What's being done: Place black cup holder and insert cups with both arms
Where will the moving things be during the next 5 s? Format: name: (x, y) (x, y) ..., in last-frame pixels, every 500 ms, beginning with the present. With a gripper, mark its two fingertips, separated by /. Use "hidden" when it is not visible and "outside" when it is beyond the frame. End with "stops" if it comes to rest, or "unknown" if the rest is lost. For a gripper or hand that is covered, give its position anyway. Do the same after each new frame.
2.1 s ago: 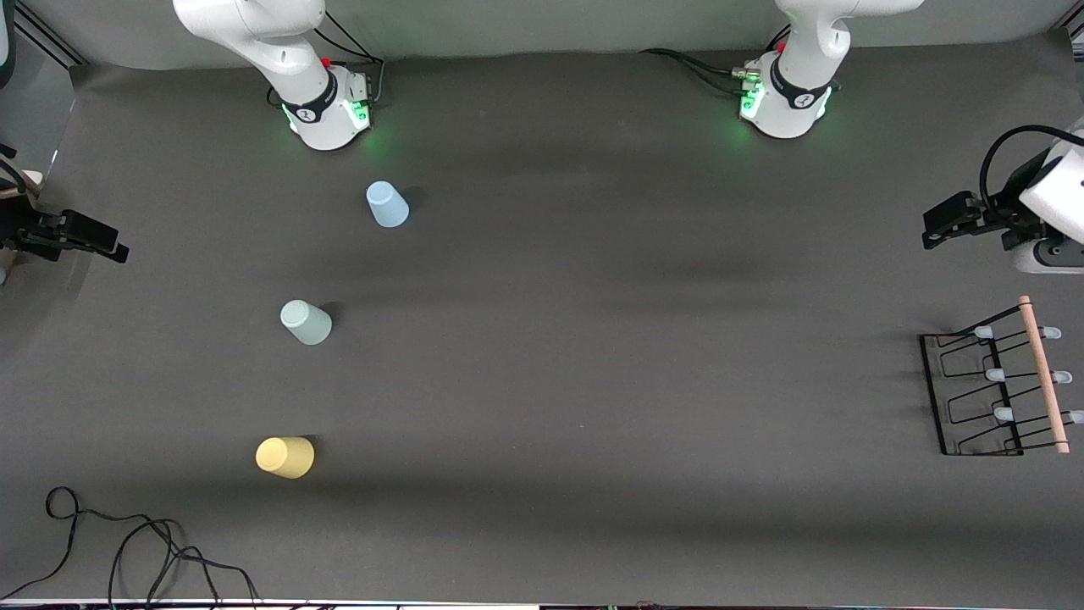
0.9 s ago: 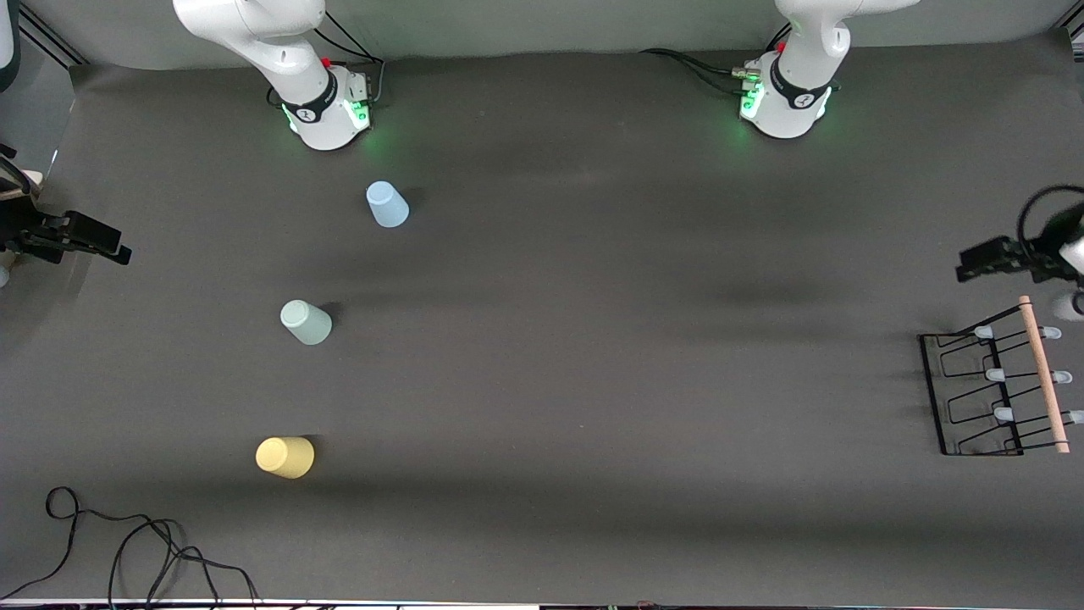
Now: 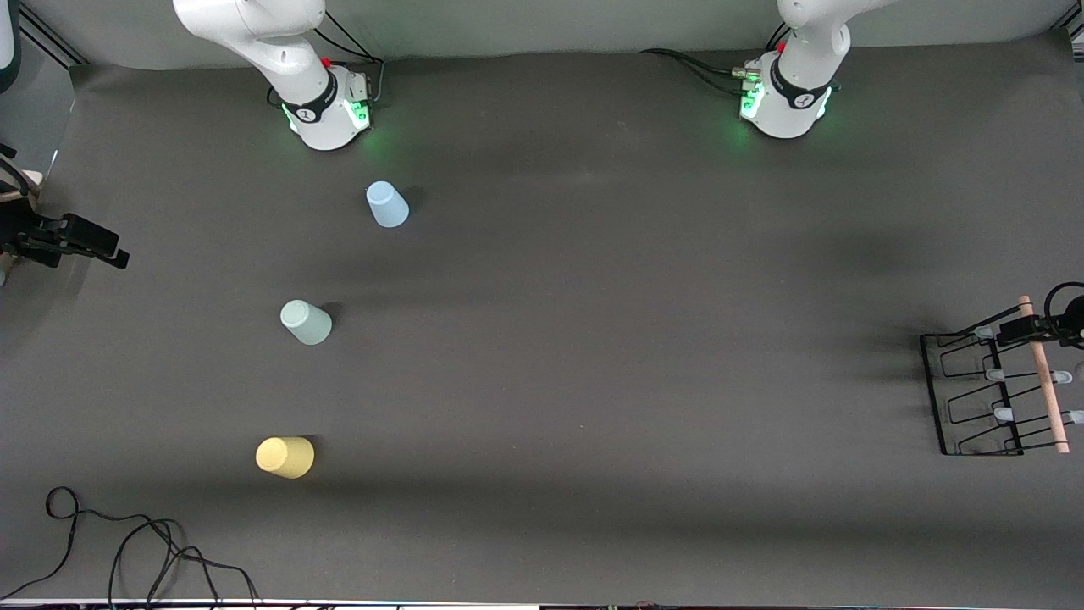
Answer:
black wire cup holder with wooden handle: (998, 383) (998, 382) (982, 383) (871, 375) (706, 356) (560, 316) (526, 289) stops
robot's left gripper: (1002, 341)/(1060, 341) (1010, 354)/(1027, 355) (1015, 355)/(1025, 355) (873, 362)/(883, 361) (698, 326)/(708, 326) (557, 272)/(566, 271) (515, 251)/(523, 250) (508, 263)/(522, 262) (503, 273)/(556, 268) (659, 270)/(725, 265) (876, 273)/(947, 273)
robot's right gripper: (60, 261)/(124, 262) (60, 262)/(123, 263) (60, 262)/(123, 263) (61, 263)/(124, 265) (62, 264)/(125, 265) (62, 264)/(125, 265) (64, 265)/(127, 266) (75, 267)/(137, 268) (138, 256)/(197, 251) (186, 258)/(239, 252) (254, 305)/(301, 300)

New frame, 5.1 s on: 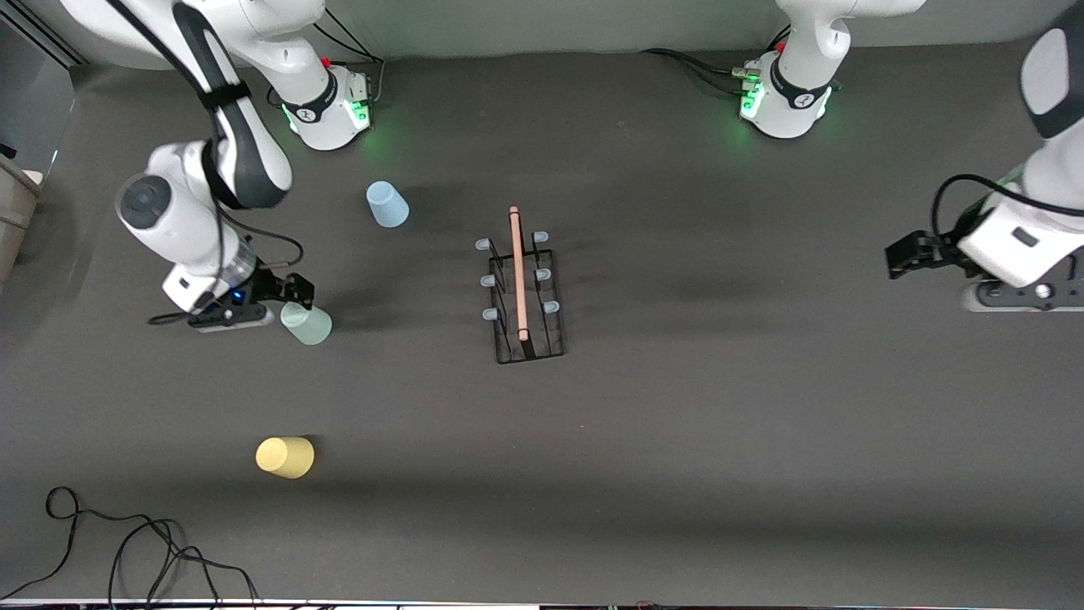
pale green cup: (307, 322) (307, 322) (285, 317) (276, 293) (324, 252) (423, 220) (462, 229) (471, 241) (480, 249) (489, 257) (490, 258)
robot's left gripper: (894, 272)/(964, 271) (921, 256)/(991, 254) (924, 247)/(995, 245) (924, 249)/(995, 247) (924, 249)/(995, 247) (927, 252)/(998, 249) (927, 256)/(998, 254) (926, 256)/(996, 254) (936, 255)/(1007, 254) stops
robot's right gripper: (262, 312)/(307, 307) (277, 320)/(320, 316) (277, 316)/(308, 313) (196, 279)/(234, 278) (290, 235)/(322, 252) (429, 188)/(453, 213) (451, 210)/(473, 234) (466, 226)/(487, 250) (475, 237)/(497, 262) (436, 213)/(472, 249) (258, 277)/(313, 295)

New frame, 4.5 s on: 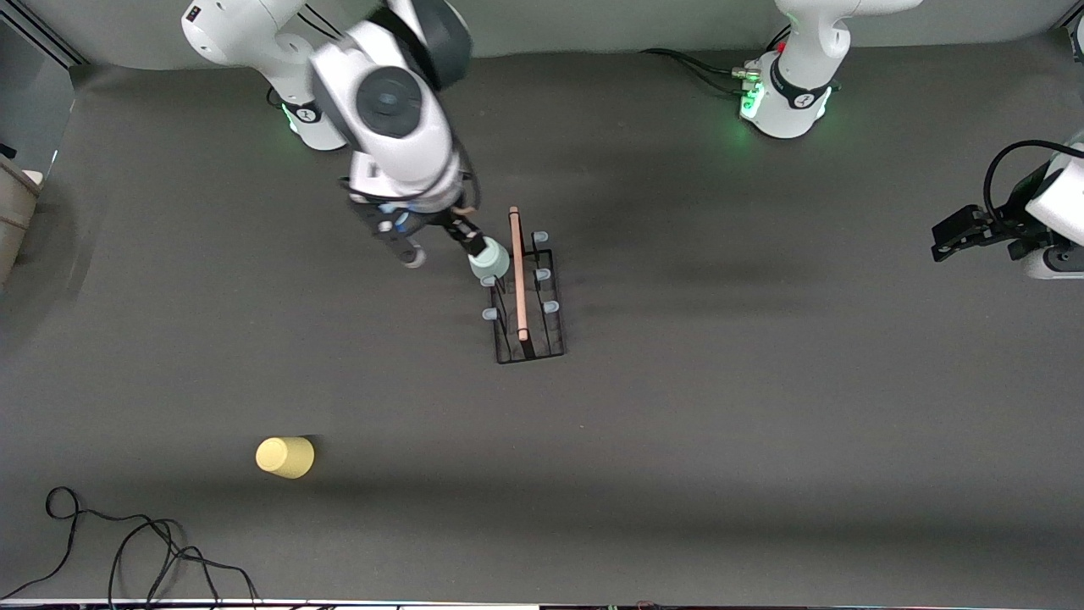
yellow cup: (285, 456) (285, 456) (285, 456) (285, 456) (285, 456) (285, 456) (267, 444) (240, 415) (268, 333) (414, 286) (447, 299)
robot's right gripper: (432, 213)/(469, 249) (252, 280)/(307, 297) (147, 364)/(207, 365) (213, 423)/(267, 423) (241, 445)/(287, 444) (249, 455)/(296, 453) (258, 464)/(291, 461) (205, 419)/(242, 420) (236, 325)/(273, 340) (404, 265)/(431, 294) (465, 263)/(486, 293)

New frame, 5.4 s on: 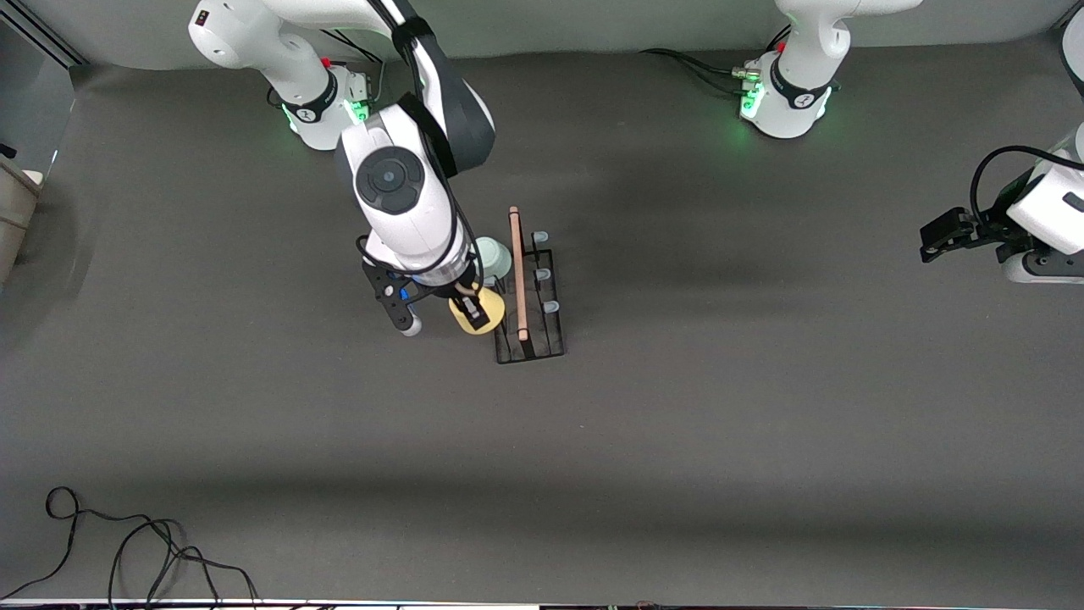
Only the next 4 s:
robot's right gripper: (459, 291)/(477, 320) (466, 305)/(484, 333) (472, 310)/(489, 338) (464, 298)/(489, 339) (385, 246)/(423, 289) (268, 231)/(322, 262) (122, 239)/(186, 249) (53, 251)/(121, 249) (63, 255)/(130, 251)

